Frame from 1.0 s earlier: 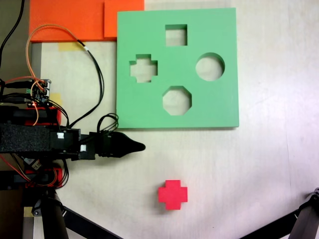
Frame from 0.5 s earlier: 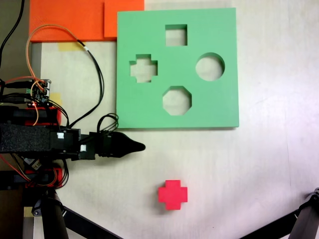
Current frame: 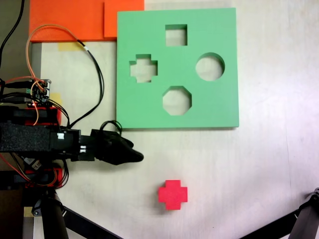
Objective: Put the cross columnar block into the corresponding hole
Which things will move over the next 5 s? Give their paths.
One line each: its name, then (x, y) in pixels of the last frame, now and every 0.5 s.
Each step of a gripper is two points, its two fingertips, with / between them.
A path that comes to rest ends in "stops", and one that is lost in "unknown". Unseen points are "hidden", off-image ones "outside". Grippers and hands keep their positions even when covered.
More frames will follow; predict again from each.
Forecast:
red cross-shaped block: (173, 195) (173, 195) (173, 195) (173, 195) (173, 195) hidden (173, 175) (158, 93) (142, 70) (141, 66) (142, 63)
black robot gripper: (143, 157)/(134, 146) (139, 177)/(137, 152) (151, 203)/(154, 165) (163, 221)/(167, 176) (172, 226)/(173, 181) (173, 214)/(174, 182) (170, 190)/(171, 160) (153, 109)/(154, 77) (139, 83)/(140, 53) (139, 79)/(140, 50) (140, 75)/(141, 48)

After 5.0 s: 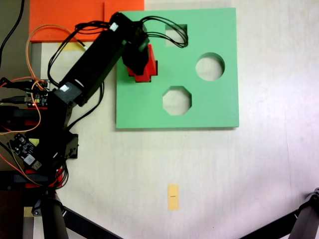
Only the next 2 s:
black robot gripper: (140, 75)/(141, 48) (140, 79)/(141, 48) (138, 85)/(137, 46) (161, 125)/(157, 109) (175, 150)/(168, 147)

